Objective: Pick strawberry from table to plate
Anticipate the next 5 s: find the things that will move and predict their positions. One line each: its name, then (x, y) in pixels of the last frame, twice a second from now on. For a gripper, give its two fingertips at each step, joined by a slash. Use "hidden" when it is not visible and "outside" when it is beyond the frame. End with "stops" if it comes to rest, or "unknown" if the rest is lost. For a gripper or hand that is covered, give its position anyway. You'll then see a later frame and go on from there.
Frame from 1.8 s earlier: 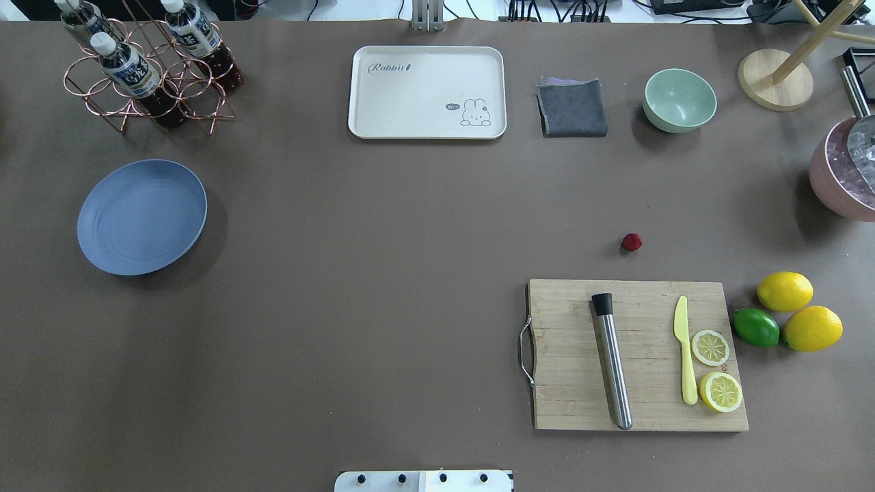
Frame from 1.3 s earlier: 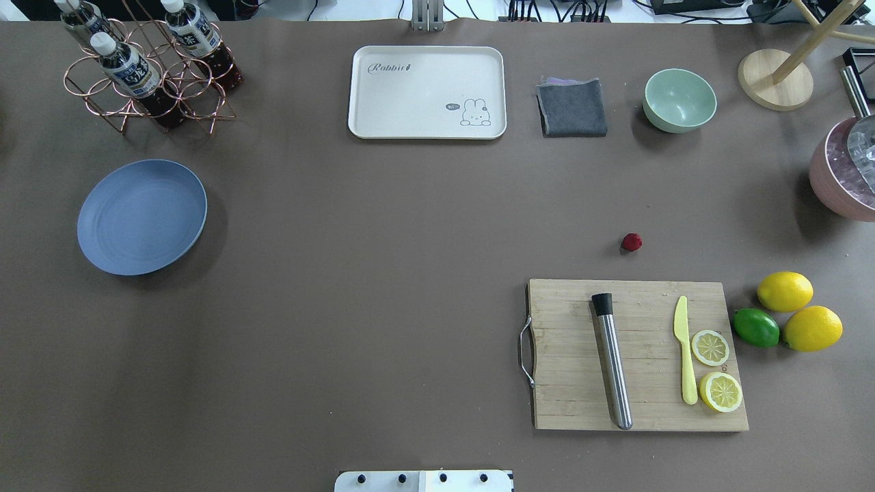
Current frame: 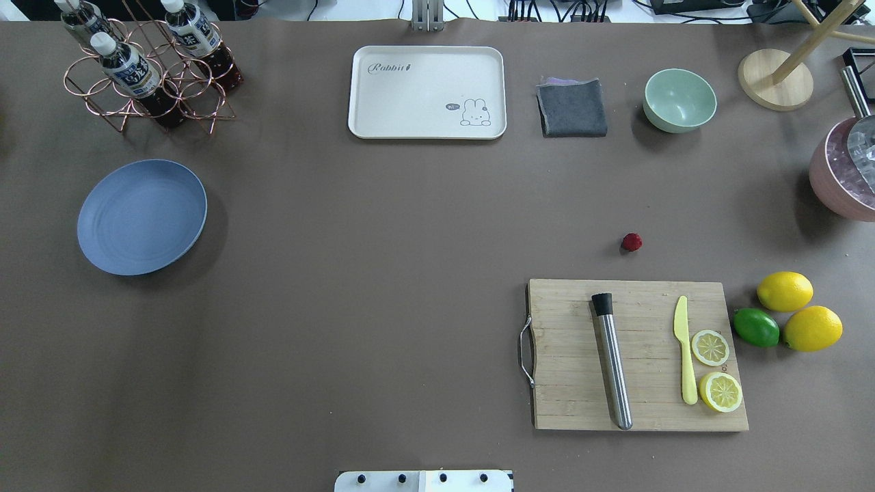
blue plate: (142, 217) (142, 217) (142, 217) (142, 217) (142, 217) (142, 217) (142, 217) (142, 217) (142, 217) (162, 200) (191, 178)
robot's left gripper: outside outside outside outside outside outside/(15, 176) (54, 195)/(92, 194) (84, 202)/(115, 200) (96, 211)/(120, 211) (113, 211)/(114, 211) (147, 184)/(149, 184)
robot's right gripper: outside outside outside outside (874, 151)/outside (752, 156)/(806, 151) (722, 164)/(775, 158) stops

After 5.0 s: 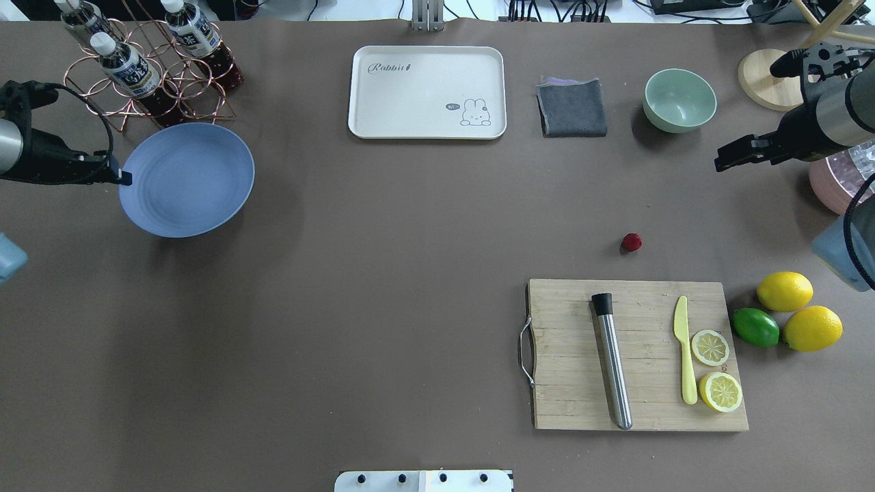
blue plate: (186, 179) (265, 167) (360, 182) (406, 213) (414, 221) stops
robot's left gripper: (143, 186)/(144, 185) (240, 181)/(241, 180) (318, 205)/(320, 205) (348, 227)/(350, 227) (350, 230)/(357, 228) (274, 206)/(316, 195) (98, 176)/(141, 175) outside outside outside outside
robot's right gripper: (720, 166)/(772, 159) (720, 168)/(773, 162) (721, 170)/(774, 163) (721, 170)/(774, 164) (719, 170)/(771, 164) (711, 173)/(763, 169) (678, 188)/(729, 187) (632, 220)/(682, 219) (609, 244)/(657, 241) (602, 243)/(644, 239) (607, 241)/(647, 237)

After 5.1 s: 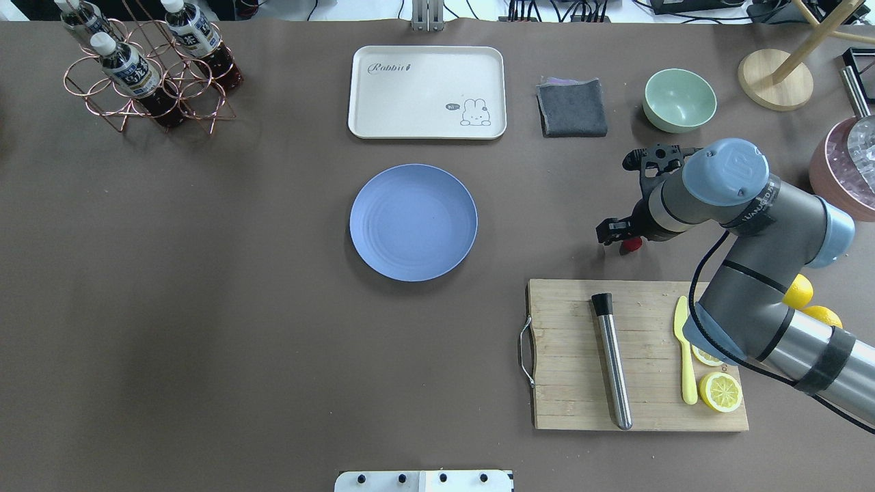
red strawberry: (632, 242) (630, 240) (617, 228) (549, 203) (487, 186) (440, 188) (430, 208) (424, 229) stops
robot's right gripper: (608, 241)/(648, 237) (620, 242)/(638, 240) (602, 226)/(620, 224) (526, 193)/(545, 193) (443, 178)/(462, 180) (422, 197)/(439, 199) (413, 222)/(430, 224) (412, 225)/(431, 227) (402, 208)/(449, 215) (458, 153)/(509, 157) (641, 106)/(698, 96)

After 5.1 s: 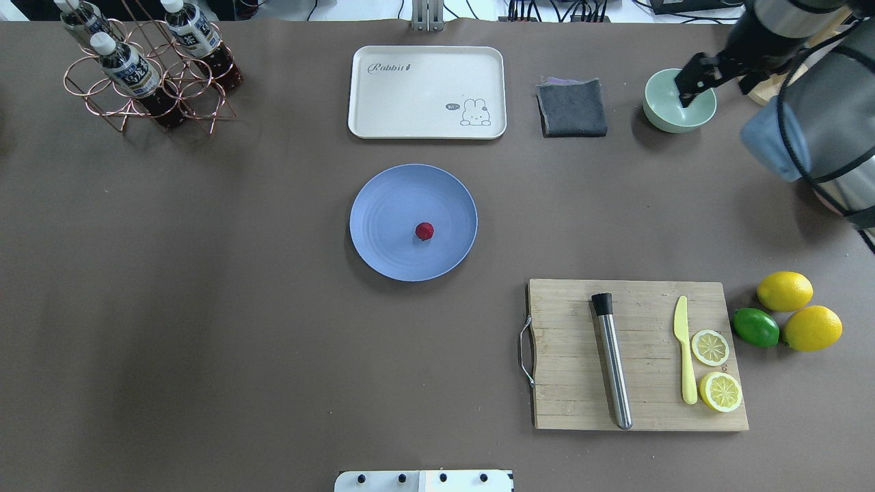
robot's right gripper: (686, 102)/(744, 89) outside outside outside outside outside outside stops

